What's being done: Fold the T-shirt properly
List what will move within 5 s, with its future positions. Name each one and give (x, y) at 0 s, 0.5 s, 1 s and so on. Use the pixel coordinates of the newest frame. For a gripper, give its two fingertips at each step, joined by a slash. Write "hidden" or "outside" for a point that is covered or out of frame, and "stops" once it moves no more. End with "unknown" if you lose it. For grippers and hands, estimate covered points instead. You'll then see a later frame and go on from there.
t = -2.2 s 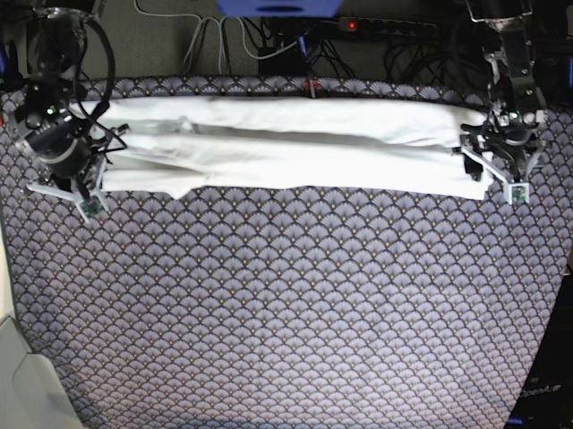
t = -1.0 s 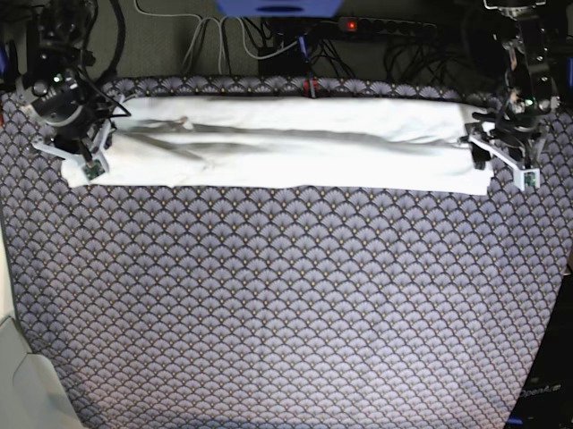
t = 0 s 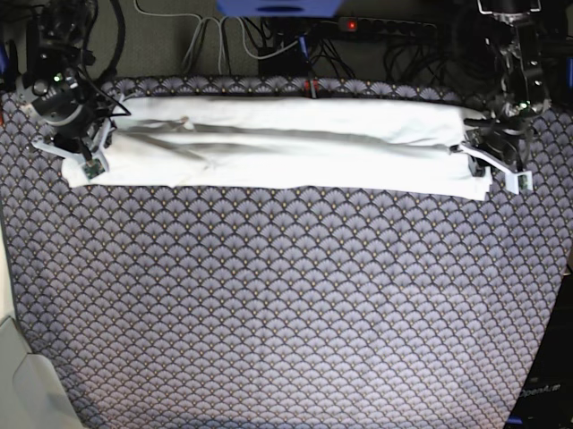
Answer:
white T-shirt: (283, 145) (270, 145) (243, 145) (225, 146) (223, 146) stops
robot's left gripper: (476, 166)/(468, 168) (441, 182)/(437, 182) (327, 186)/(322, 185) (262, 180)/(258, 178) (253, 185)/(249, 183) (248, 186)/(225, 178) (284, 198)/(282, 197) (337, 169)/(336, 169) (342, 169)/(341, 169) (353, 161)/(353, 161) (353, 161)/(353, 161)
robot's right gripper: (108, 142)/(95, 149) (108, 142)/(95, 149) (108, 142)/(95, 149) (108, 142)/(95, 148) (107, 141)/(94, 148) (105, 138)/(92, 145) (104, 139)/(91, 146) (98, 143)/(85, 150) (88, 153)/(63, 163) (78, 159)/(53, 166) (94, 148)/(70, 153)

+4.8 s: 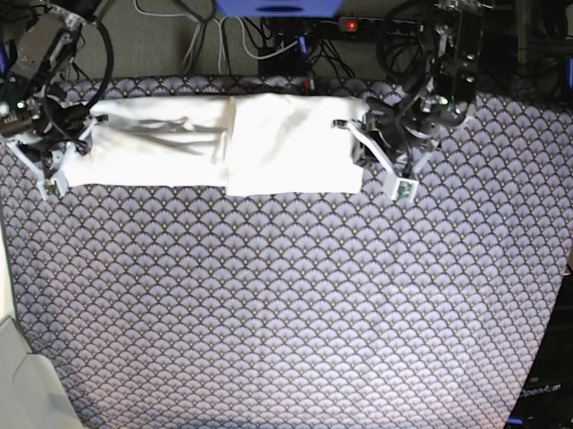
white T-shirt: (220, 144) (221, 143) (222, 143) (224, 143) (225, 143) (230, 144) (247, 145) (244, 146) (238, 145) (250, 144) (274, 143)
robot's left gripper: (353, 161)/(353, 161) (353, 157)/(352, 157) (353, 158)/(353, 157) (352, 159)/(352, 159) (376, 164)/(376, 164) (421, 151)/(420, 151) (458, 146)/(458, 146) (492, 151)/(491, 151) (493, 140)/(493, 140) (509, 150)/(509, 150) (508, 149)/(507, 149)
robot's right gripper: (87, 147)/(63, 153) (94, 142)/(71, 146) (99, 139)/(76, 144) (105, 138)/(84, 141) (101, 140)/(96, 140) (98, 159)/(94, 160) (158, 162)/(153, 163) (152, 153)/(147, 155) (119, 149)/(114, 151) (164, 143)/(160, 146) (264, 121)/(261, 125)

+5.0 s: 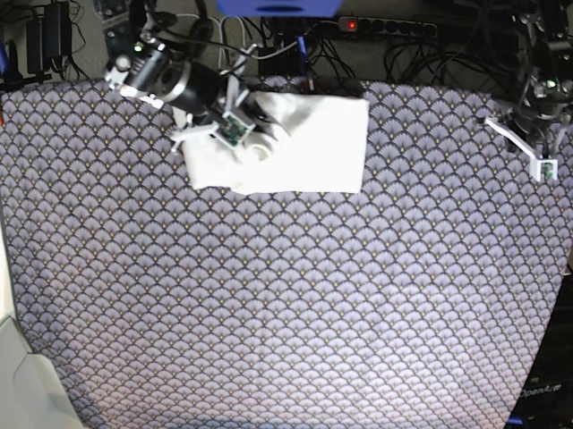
white T-shirt: (274, 143) (278, 150) (291, 147) (295, 145) (297, 144) (298, 144) (299, 144) (298, 146) (300, 145) (286, 150) (284, 146)
robot's left gripper: (508, 149)/(507, 149) (506, 147)/(505, 147) (501, 147)/(500, 147) (500, 147)/(500, 147) (500, 147)/(500, 147) (500, 145)/(500, 145) (501, 144)/(500, 144) (497, 140)/(497, 140) (497, 141)/(497, 141) (488, 155)/(488, 155) (489, 152)/(489, 152)
robot's right gripper: (264, 121)/(261, 125) (283, 159)/(280, 164) (326, 149)/(323, 153) (345, 143)/(343, 147) (369, 126)/(359, 143) (387, 152)/(374, 176) (363, 141)/(351, 161) (340, 169)/(327, 188) (305, 158)/(294, 177) (267, 167)/(263, 173) (267, 153)/(263, 159)

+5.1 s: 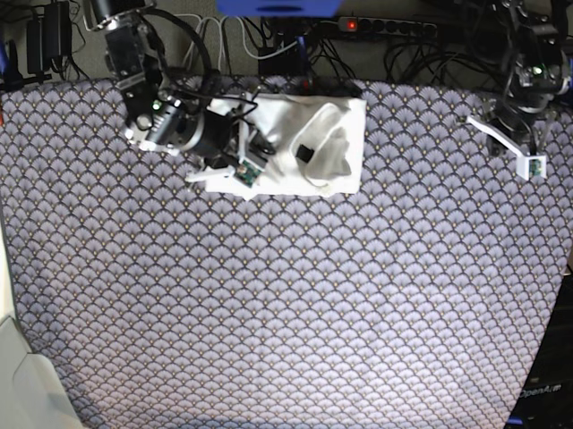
robot's left gripper: (489, 152)/(489, 152) (489, 148)/(489, 148) (490, 142)/(490, 142) (489, 129)/(489, 129) (506, 126)/(506, 126) (504, 126)/(504, 126) (504, 126)/(504, 126) (506, 125)/(505, 125) (505, 136)/(505, 136) stops
robot's right gripper: (270, 151)/(266, 157) (290, 166)/(286, 173) (308, 167)/(304, 174) (349, 143)/(346, 149) (384, 137)/(381, 143) (324, 197)/(319, 203) (337, 187)/(333, 192) (343, 212)/(338, 218) (313, 169)/(309, 175) (345, 140)/(341, 146) (348, 108)/(345, 113)

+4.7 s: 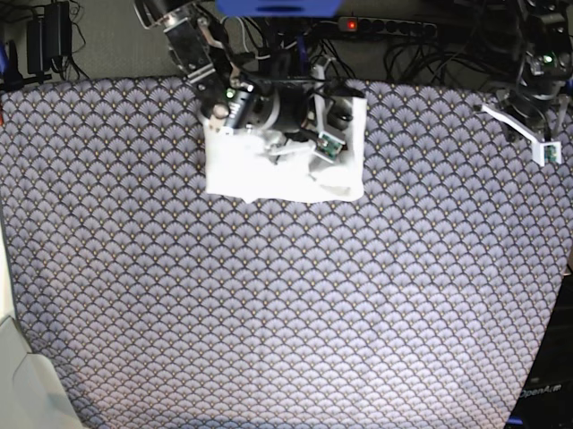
white T-shirt: (285, 147) (285, 146) (285, 146) (285, 146) (284, 147) (284, 147) (273, 153) (256, 162) (238, 171) (230, 176) (231, 178)
robot's left gripper: (506, 138)/(506, 138) (506, 139)/(505, 139) (506, 139)/(505, 139) (505, 138)/(504, 138) (506, 139)/(506, 139) (484, 96)/(484, 96) (384, 115)/(384, 115) (359, 118)/(358, 117) (321, 158)/(321, 158) (318, 216)/(317, 216) (347, 184)/(346, 184)
robot's right gripper: (349, 116)/(345, 122) (349, 96)/(346, 102) (285, 164)/(281, 170) (249, 151)/(244, 156) (222, 163)/(216, 168) (140, 94)/(138, 95) (138, 105)/(136, 106) (137, 107)/(136, 108) (138, 107)/(136, 107) (132, 119)/(130, 120) (129, 187)/(128, 188)

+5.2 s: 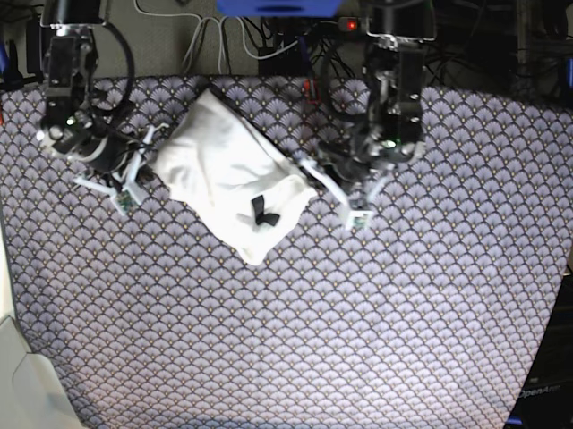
white T-shirt: (231, 178) (228, 183) (229, 183) (229, 183) (229, 183) (230, 184) (234, 189) (229, 191) stops
robot's left gripper: (315, 181)/(314, 181) (283, 215)/(282, 215) (331, 249)/(331, 249) (471, 163)/(471, 163) (484, 83)/(484, 83) (511, 71)/(511, 71) (511, 61)/(510, 61) (507, 66)/(507, 66) (441, 23)/(441, 23) (407, 33)/(407, 33) (384, 34)/(384, 34)
robot's right gripper: (151, 176)/(149, 177) (182, 131)/(181, 132) (183, 106)/(182, 107) (155, 162)/(154, 163) (224, 209)/(223, 211) (247, 232)/(246, 233) (269, 242)/(268, 243) (231, 259)/(230, 261) (160, 163)/(159, 165) (149, 52)/(148, 53) (158, 14)/(157, 14)

